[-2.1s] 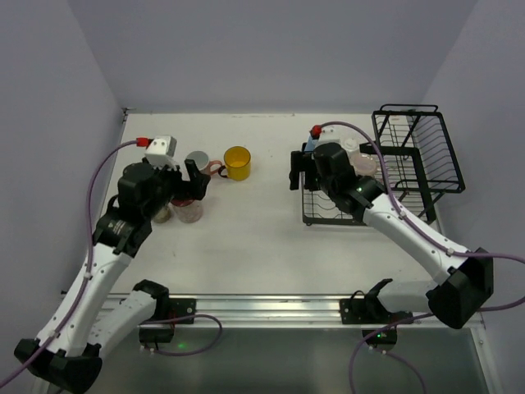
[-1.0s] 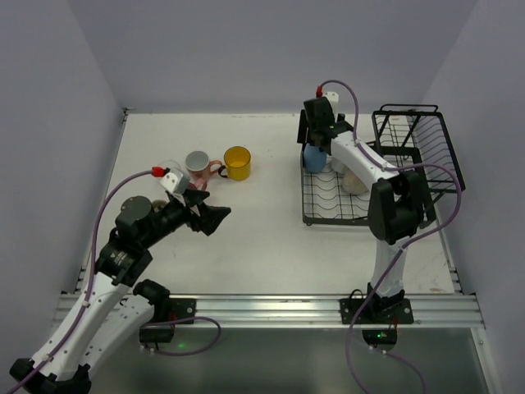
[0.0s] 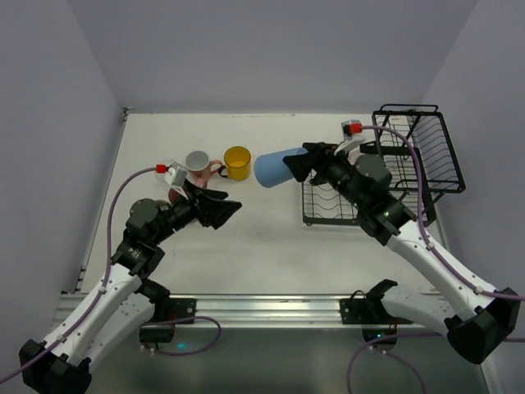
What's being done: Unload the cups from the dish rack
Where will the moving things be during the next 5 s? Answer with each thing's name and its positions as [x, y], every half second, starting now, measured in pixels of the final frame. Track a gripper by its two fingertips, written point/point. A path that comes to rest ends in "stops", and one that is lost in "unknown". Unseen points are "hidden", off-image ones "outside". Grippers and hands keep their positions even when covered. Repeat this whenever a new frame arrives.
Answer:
blue plastic cup: [281, 167] [262, 186] [256, 166] [257, 149] [264, 151] stops
robot's left gripper: [228, 194]/[240, 203] [255, 203]/[258, 207] [253, 170]/[253, 170] [268, 151]/[268, 151] [274, 160]/[275, 160] [273, 163]/[277, 164] [271, 159]/[280, 162] [268, 149]/[278, 151] [268, 140]/[282, 144] [275, 134]/[290, 138] [333, 140]/[357, 157]
robot's right gripper: [286, 158]/[301, 156] [275, 189]/[281, 186] [276, 192]/[290, 191] [297, 212]/[317, 209] [309, 222]/[330, 216] [309, 223]/[330, 216] [308, 222]/[329, 216] [309, 222]/[329, 215] [306, 221]/[327, 214] [307, 220]/[327, 212] [340, 213]/[358, 203]

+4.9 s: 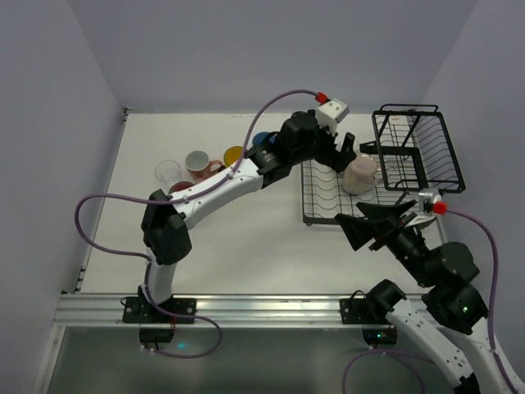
pale pink mug: [360, 173] [360, 173] [360, 173] [360, 173] [360, 173] [358, 176] [338, 180] [329, 167] [320, 156] [307, 164] [298, 177]
robot's left gripper: [329, 138]/[354, 155] [345, 160]/[365, 177] [354, 155]/[372, 173] [356, 155]/[374, 174] [360, 155]/[377, 173] [355, 158]/[371, 175] [336, 161]/[353, 178] [321, 146]/[341, 159] [302, 135]/[322, 143] [285, 146]/[300, 151] [280, 161]/[288, 163]
robot's right gripper: [337, 213]/[356, 203] [351, 210]/[370, 200] [349, 208]/[370, 198] [346, 208]/[367, 198] [343, 208]/[365, 198] [341, 209]/[363, 199] [331, 207]/[352, 198] [327, 204]/[345, 197] [318, 199]/[331, 196] [305, 193]/[315, 192] [296, 190]/[298, 187]

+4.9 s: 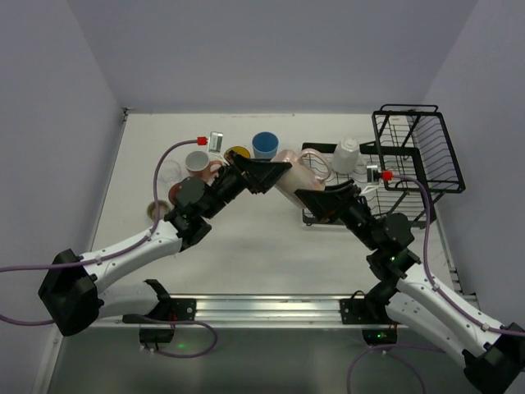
pale pink mug: [299, 176] [290, 185] [263, 196] [239, 201] [228, 200] stops
robot's left gripper: [280, 161]/[289, 164] [246, 161]/[260, 165] [180, 175]/[207, 177] [175, 192]/[203, 197] [159, 196]/[187, 200] [175, 191]/[204, 197] [255, 177]/[280, 186] [335, 140]/[356, 157] [343, 131]/[360, 149] [343, 141]/[359, 157] [340, 144]/[354, 158]
robot's right gripper: [297, 190]/[300, 187] [292, 195]/[292, 195] [258, 200]/[259, 199] [230, 203]/[232, 202] [217, 204]/[223, 201] [212, 190]/[237, 178] [319, 188]/[338, 180] [341, 207]/[360, 196] [336, 215]/[357, 204] [332, 218]/[352, 206] [329, 216]/[350, 204]

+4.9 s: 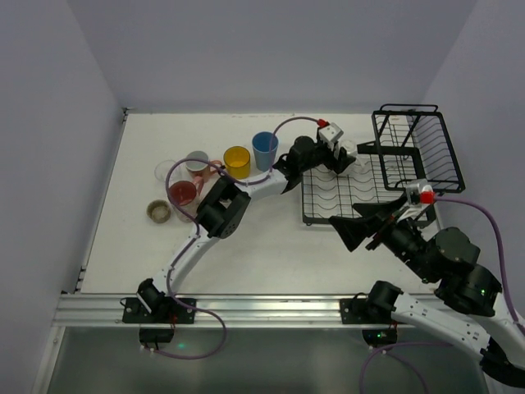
white mug: [346, 158] [338, 154] [312, 148] [289, 169] [283, 178] [282, 191] [272, 213] [262, 227] stops
robot's left gripper: [342, 143]/[356, 157] [331, 141]/[347, 152] [299, 129]/[311, 134] [279, 159]/[283, 160] [272, 168]/[272, 167] [245, 166]/[253, 168] [189, 176]/[216, 179] [180, 195]/[210, 201] [172, 197]/[203, 202] [171, 196]/[202, 201] [142, 170]/[174, 176]
robot's right gripper: [330, 217]/[351, 205] [315, 216]/[336, 204] [309, 211]/[325, 202] [292, 198]/[306, 190] [273, 187]/[277, 184] [282, 196]/[283, 194] [257, 221]/[259, 220] [250, 236]/[252, 234] [247, 232]/[259, 224] [249, 219]/[275, 204] [372, 187]/[393, 172]

